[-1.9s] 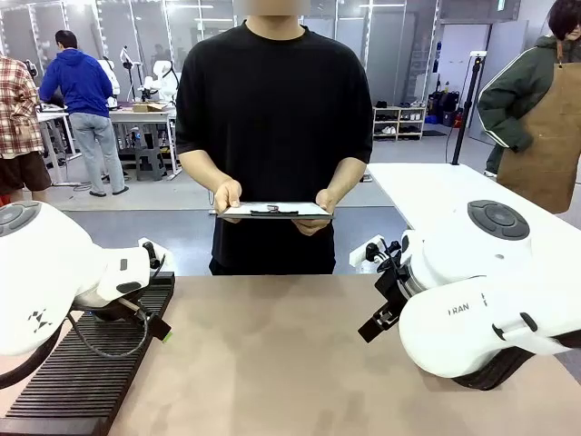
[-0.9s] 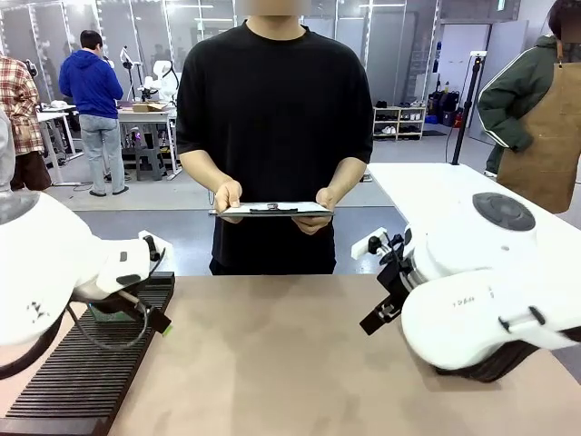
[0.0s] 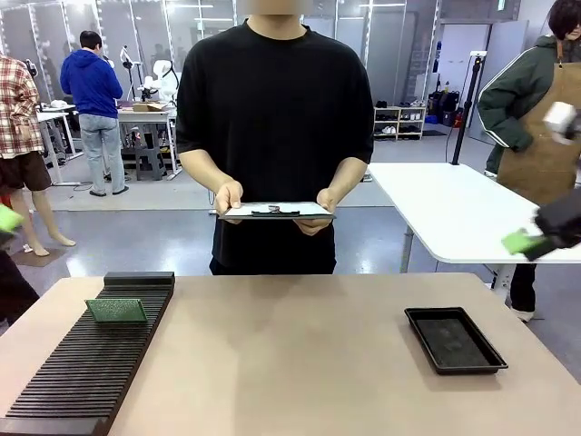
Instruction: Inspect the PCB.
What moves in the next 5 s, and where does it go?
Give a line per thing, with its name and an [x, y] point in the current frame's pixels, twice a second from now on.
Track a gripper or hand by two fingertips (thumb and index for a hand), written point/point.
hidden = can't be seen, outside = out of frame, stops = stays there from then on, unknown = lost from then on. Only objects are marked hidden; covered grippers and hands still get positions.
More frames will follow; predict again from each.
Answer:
robot's left gripper: [13, 228]/[13, 242] outside outside outside outside outside [22, 313]/[23, 274] [31, 312]/[30, 275] [29, 318]/[39, 276] [50, 312]/[72, 274] [66, 325]/[85, 291]
robot's right gripper: [523, 258]/[505, 249] outside outside stops

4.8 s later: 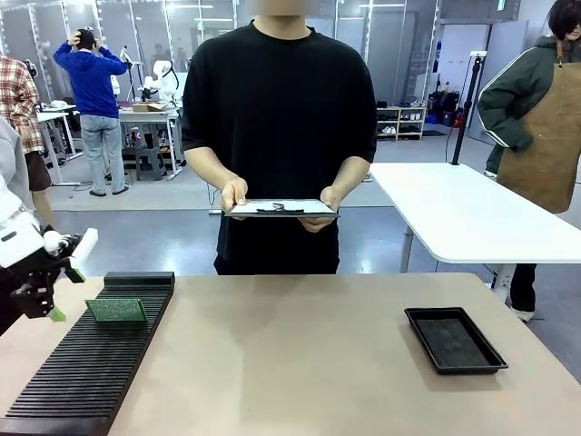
green circuit board: [116, 311] [116, 311] [116, 311] [116, 311] [116, 309] [114, 295] [108, 253] [135, 239] [161, 247] [185, 258] [190, 261]
clipboard with paper: [281, 209] [279, 208] [279, 208] [278, 207] [277, 208] [278, 208] [280, 207] [281, 206] [290, 206] [301, 208] [305, 208]
dark pink pen: [279, 206] [277, 206] [276, 205] [275, 205] [274, 205] [276, 205] [277, 205] [278, 202] [287, 203] [298, 205] [303, 205]
hand on the left: [241, 203]/[236, 216] [239, 203]/[235, 216] [239, 202]/[234, 215] [239, 202]/[233, 215] [238, 202]/[233, 215] [239, 203]/[234, 215] [240, 202]/[236, 215] [239, 201]/[238, 214] [232, 205]/[241, 214] [224, 211]/[244, 214] [211, 219]/[236, 221]
hand on the right: [327, 203]/[303, 219] [326, 203]/[303, 218] [325, 203]/[302, 218] [324, 203]/[302, 218] [324, 203]/[301, 218] [325, 203]/[302, 218] [326, 203]/[303, 218] [325, 196]/[302, 215] [322, 195]/[309, 214] [318, 195]/[317, 214] [321, 196]/[323, 215]
robot's left gripper: [60, 318]/[80, 282] [79, 326]/[98, 294] [88, 327]/[103, 299] [97, 326]/[106, 308] [103, 318]/[104, 316] [103, 312]/[103, 311] [91, 262]/[92, 261] [132, 259]/[132, 259] [195, 273]/[195, 273] [197, 279]/[197, 279] [196, 281]/[196, 281]

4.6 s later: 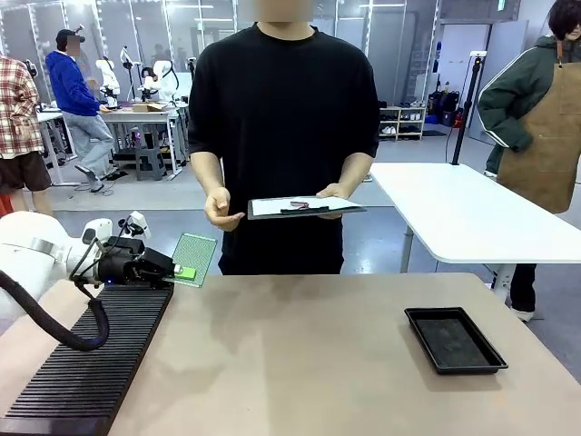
green circuit board: [190, 260] [190, 262] [190, 263] [190, 264] [190, 264] [190, 264] [190, 264] [196, 254] [227, 213] [262, 175] [289, 173]
clipboard with paper: [303, 208] [306, 208] [309, 207] [312, 205] [314, 199] [315, 193] [311, 195] [311, 209] [314, 215] [315, 218] [308, 215]
dark pink pen: [300, 205] [303, 205] [306, 205] [309, 203] [311, 196] [311, 188] [308, 192] [308, 207] [310, 214] [312, 217] [306, 214]
hand on the left: [222, 213]/[244, 214] [208, 220]/[234, 223] [194, 228]/[224, 231] [187, 234]/[215, 239] [189, 238]/[205, 245] [191, 249]/[189, 252] [191, 249]/[189, 252] [198, 238]/[194, 239] [225, 200]/[223, 206] [254, 166]/[256, 175] [274, 168]/[277, 176]
hand on the right: [318, 195]/[319, 214] [322, 196]/[324, 215] [327, 196]/[328, 216] [330, 194]/[329, 214] [328, 190]/[322, 207] [323, 183]/[313, 200] [320, 186]/[311, 203] [325, 196]/[326, 213] [330, 201]/[334, 218] [333, 203]/[338, 220] [330, 201]/[333, 218]
robot's left gripper: [197, 277]/[197, 278] [196, 281]/[196, 281] [196, 281]/[196, 281] [196, 281]/[197, 281] [196, 281]/[197, 281] [197, 281]/[197, 281] [196, 281]/[196, 281] [187, 268]/[191, 285] stops

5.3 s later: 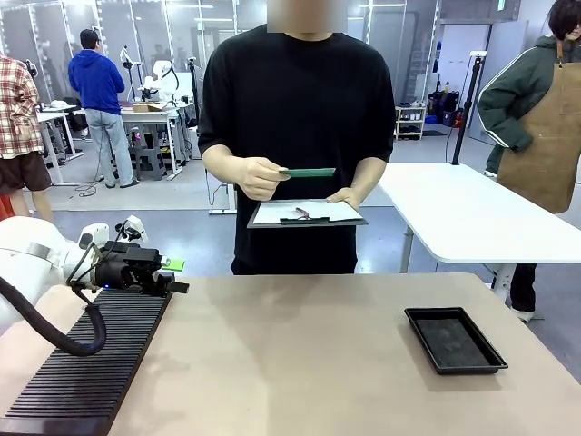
green circuit board: [306, 173] [303, 174] [301, 176] [306, 181] [317, 180] [353, 172] [388, 170] [371, 206] [365, 222] [365, 224] [371, 221]
clipboard with paper: [304, 213] [304, 214] [304, 214] [305, 214] [313, 213] [330, 213] [340, 218] [334, 219] [326, 222] [332, 223] [341, 222]
dark pink pen: [302, 213] [302, 214] [301, 214] [303, 214] [311, 213] [328, 213] [336, 218] [332, 219] hidden hidden hidden
hand on the left: [286, 169]/[290, 176] [279, 166]/[288, 174] [275, 165]/[288, 173] [281, 173]/[291, 175] [293, 170]/[302, 174] [332, 159]/[335, 168] [360, 164]/[356, 173] [357, 200]/[349, 210] [352, 211]/[342, 222] [354, 215]/[344, 226] [357, 212]/[347, 225]
hand on the right: [328, 200]/[330, 217] [327, 200]/[329, 217] [326, 201]/[329, 217] [326, 200]/[329, 217] [332, 199]/[335, 216] [348, 198]/[351, 214] [351, 200]/[355, 217] [350, 197]/[351, 216] [341, 203]/[344, 219] [346, 207]/[352, 222] [354, 208]/[360, 222]
robot's left gripper: [185, 269]/[190, 288] [179, 249]/[182, 271] [100, 223]/[101, 254] outside outside outside stops
robot's right gripper: outside outside outside outside outside outside outside outside outside outside [484, 251]/[478, 190]

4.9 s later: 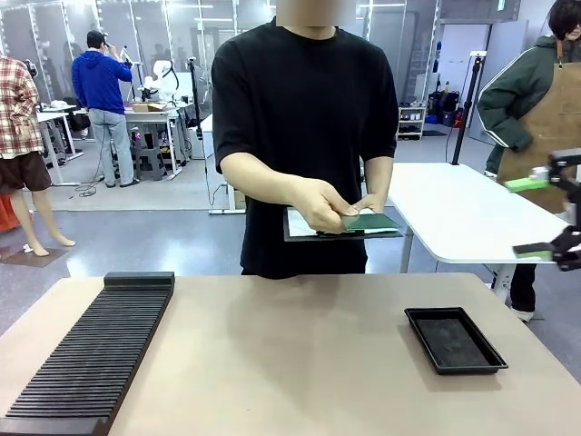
hand on the left: [357, 213]/[347, 225] [359, 211]/[350, 223] [361, 209]/[352, 222] [365, 206]/[355, 218] [360, 209]/[354, 220] [357, 210]/[353, 221] [357, 210]/[354, 221] [358, 212]/[354, 223] [357, 212]/[354, 223] [357, 212]/[353, 223] [344, 202]/[349, 231]
robot's right gripper: [504, 251]/[498, 190] [435, 255]/[429, 195] [402, 260]/[398, 203] [381, 254]/[378, 203] [367, 218]/[367, 218] [366, 221]/[366, 214] [366, 221]/[366, 220] stops

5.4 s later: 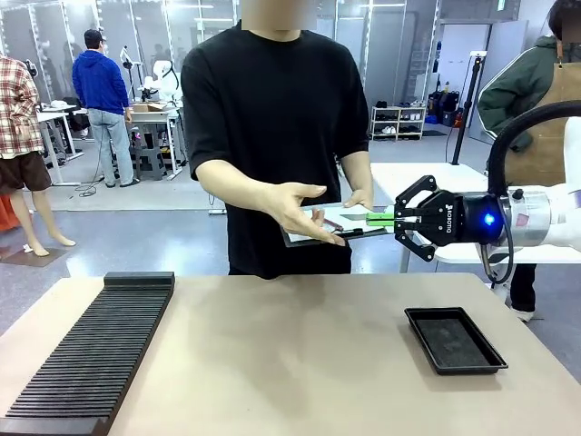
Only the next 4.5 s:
green circuit board: [370, 217] [370, 217] [370, 217] [399, 235] [442, 269] [459, 309] [459, 321] [458, 331] [455, 330] [450, 327]
clipboard with paper: [334, 224] [327, 225] [309, 222] [302, 215] [304, 209] [303, 211] [296, 214] [290, 216] [299, 212] [315, 205]
dark pink pen: [331, 223] [323, 225] [305, 221] [298, 199] [304, 173] [310, 178] [281, 183] [261, 185] [280, 179] [295, 174]
hand on the left: [326, 189]/[344, 243] [303, 198]/[308, 227] [294, 212]/[300, 218] [297, 196]/[302, 199] [304, 167]/[305, 172] [308, 173]/[313, 177] [280, 173]/[283, 181] [261, 174]/[262, 184] [280, 174]/[281, 182] [295, 167]/[297, 175]
hand on the right: [344, 205]/[350, 222] [336, 205]/[343, 222] [327, 203]/[334, 220] [327, 200]/[331, 218] [332, 197]/[332, 217] [329, 199]/[331, 219] [319, 199]/[324, 217] [311, 199]/[318, 216] [317, 197]/[321, 214] [333, 193]/[329, 210]
robot's right gripper: [366, 221]/[366, 219] [366, 221]/[366, 219] [366, 221]/[366, 219] [385, 249]/[384, 248] [447, 295]/[446, 294] [467, 342]/[466, 342] [464, 353]/[463, 353] [466, 356]/[465, 356] [462, 360]/[461, 360] [456, 351]/[455, 351]

